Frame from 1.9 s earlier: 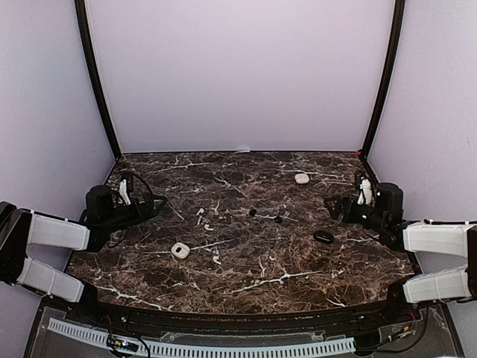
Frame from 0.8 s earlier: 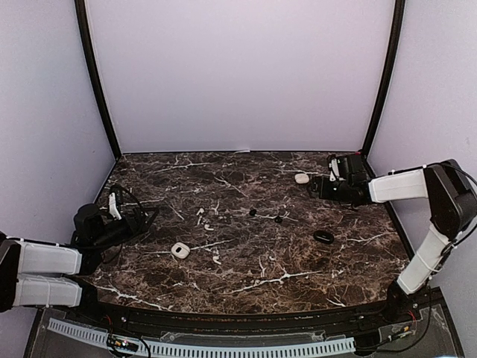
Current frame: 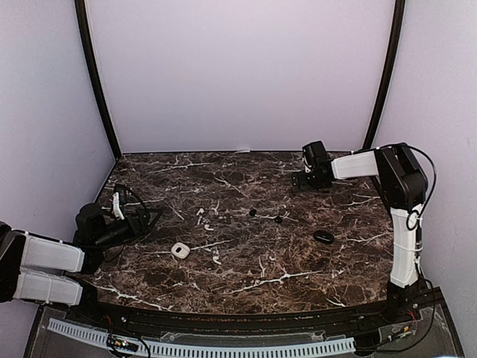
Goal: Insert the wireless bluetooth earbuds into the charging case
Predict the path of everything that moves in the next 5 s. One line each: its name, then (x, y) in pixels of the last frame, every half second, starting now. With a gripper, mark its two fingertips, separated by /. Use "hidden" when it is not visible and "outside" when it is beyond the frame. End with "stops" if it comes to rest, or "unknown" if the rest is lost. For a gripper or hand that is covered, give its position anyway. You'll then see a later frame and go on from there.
white charging case: hidden hidden hidden hidden hidden hidden hidden hidden (268, 263) (256, 279) (252, 282)
robot's left gripper: (149, 215)/(162, 211) (150, 213)/(162, 210) (149, 213)/(162, 210) (149, 212)/(162, 209) (149, 212)/(162, 209) (150, 212)/(162, 209) (150, 212)/(162, 209) (152, 211)/(164, 208) (156, 214)/(167, 212) (162, 217)/(172, 215) (164, 216)/(173, 214)
robot's right gripper: (295, 184)/(319, 181) (293, 179)/(311, 177) (294, 178)/(309, 176) (293, 179)/(309, 177) (294, 178)/(308, 177) (299, 170)/(313, 168) (299, 170)/(313, 169) (285, 199)/(299, 195) (264, 265)/(274, 253) (250, 291)/(258, 276) (245, 292)/(253, 273)

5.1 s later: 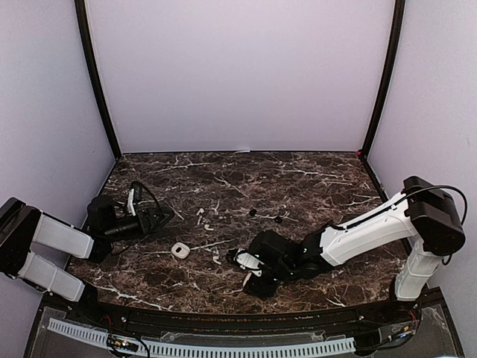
robot's left gripper: (164, 216)/(173, 214) (168, 217)/(177, 216) (194, 226)/(203, 242) (218, 252)/(221, 282) (239, 265)/(234, 298) (249, 270)/(241, 300) (256, 275)/(248, 296) (252, 278)/(246, 294) (249, 273)/(242, 288) stops
robot's right gripper: (244, 292)/(253, 273) (247, 289)/(263, 261) (264, 280)/(284, 265) (279, 289)/(291, 289) (265, 291)/(277, 292) (265, 289)/(276, 290) (268, 285)/(279, 286) (271, 276)/(283, 273) (277, 248)/(293, 230) (276, 286)/(274, 259) (267, 287)/(261, 266)

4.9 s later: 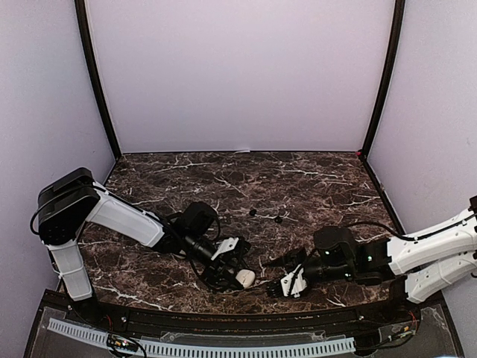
white charging case: (245, 278) (245, 279) (244, 280) (244, 280) (247, 276) (253, 269) (256, 267) (251, 266) (242, 264) (238, 263) (236, 263)
robot's left gripper: (248, 273)/(241, 288) (248, 274)/(241, 289) (248, 275)/(240, 290) (248, 275)/(240, 290) (248, 268)/(235, 295) (236, 251)/(229, 286) (227, 230)/(229, 267) (225, 229)/(228, 264) (231, 242)/(229, 267) (233, 250)/(230, 269) (233, 254)/(230, 272)
robot's right gripper: (268, 287)/(263, 266) (259, 286)/(254, 268) (252, 285)/(247, 271) (250, 286)/(246, 276) (249, 283)/(247, 277) (259, 275)/(259, 267) (264, 275)/(265, 267) (260, 273)/(261, 265) (248, 271)/(249, 263) (242, 268)/(243, 261) (241, 268)/(242, 260)

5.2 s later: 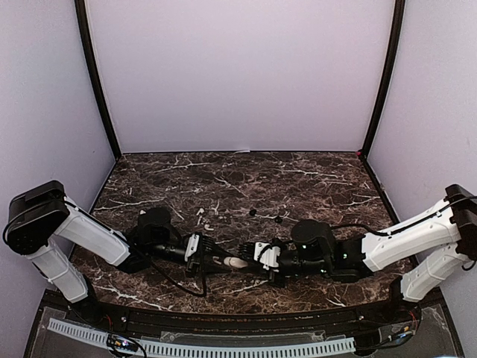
white charging case: (236, 263) (236, 262) (235, 265) (235, 269) (235, 269) (236, 267) (236, 267) (236, 267) (237, 266) (237, 261) (227, 229)
robot's left gripper: (233, 258)/(230, 271) (233, 260)/(231, 269) (232, 260)/(231, 269) (233, 264)/(230, 273) (233, 265)/(230, 273) (233, 264)/(231, 273) (233, 265)/(231, 274) (233, 265)/(231, 274) (234, 265)/(231, 274) (234, 262)/(231, 270) (223, 228)/(223, 235)
robot's right gripper: (240, 269)/(241, 261) (239, 270)/(241, 257) (247, 257)/(253, 240) (252, 251)/(259, 230) (237, 285)/(238, 254) (239, 272)/(245, 243) (245, 260)/(252, 236) (243, 264)/(251, 236) (244, 263)/(251, 235) (250, 248)/(267, 215) (260, 245)/(279, 220)

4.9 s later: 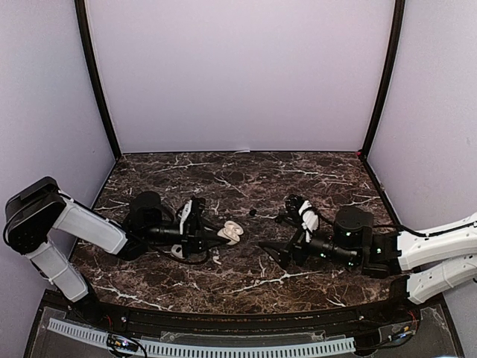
white charging case: (230, 233) (204, 206) (187, 196) (177, 191) (175, 191) (175, 192) (176, 192) (181, 195) (192, 206) (204, 221) (210, 229)
white earbud: (216, 260) (216, 260) (216, 260) (216, 260) hidden hidden hidden hidden hidden hidden (218, 219)
robot's left gripper: (225, 233)/(225, 240) (199, 208)/(202, 213) (181, 196)/(185, 199) (174, 196)/(179, 198) (171, 195)/(176, 197) (171, 196)/(176, 198) (172, 197)/(177, 198) (177, 199)/(181, 202) (191, 207)/(194, 212) (204, 226)/(205, 232) (208, 234)/(208, 241)
robot's right gripper: (260, 243)/(280, 216) (242, 256)/(254, 242) (220, 254)/(233, 244) (211, 256)/(224, 246) (209, 259)/(221, 250) (213, 258)/(221, 252) (217, 260)/(223, 256) (220, 259)/(225, 256) (222, 235)/(226, 232) (222, 212)/(225, 210) (209, 221)/(212, 218)

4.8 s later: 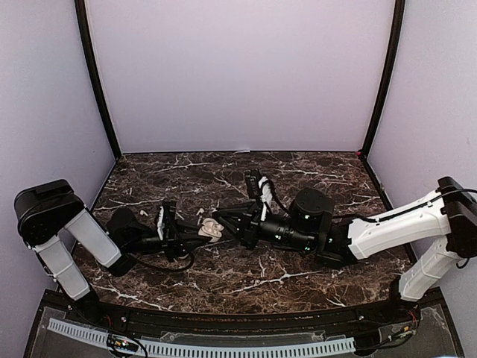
white charging case: (211, 230) (209, 229) (205, 221) (204, 219) (204, 218) (202, 214) (198, 209) stops
white earbud: (213, 214) (226, 226) hidden hidden hidden hidden (272, 278) stops
robot's left gripper: (207, 231)/(207, 238) (208, 233)/(208, 240) (201, 223)/(203, 230) (201, 222)/(203, 229) (200, 220)/(202, 227) (198, 217)/(201, 224) (194, 211)/(197, 217) stops
robot's right gripper: (214, 215)/(216, 213) (217, 226)/(220, 223) (250, 249)/(253, 247) (266, 270)/(272, 268) (266, 275)/(278, 270) (266, 264)/(278, 256) (271, 275)/(282, 267) (271, 275)/(281, 269) (269, 278)/(278, 273) (269, 277)/(275, 273) (270, 276)/(274, 274)

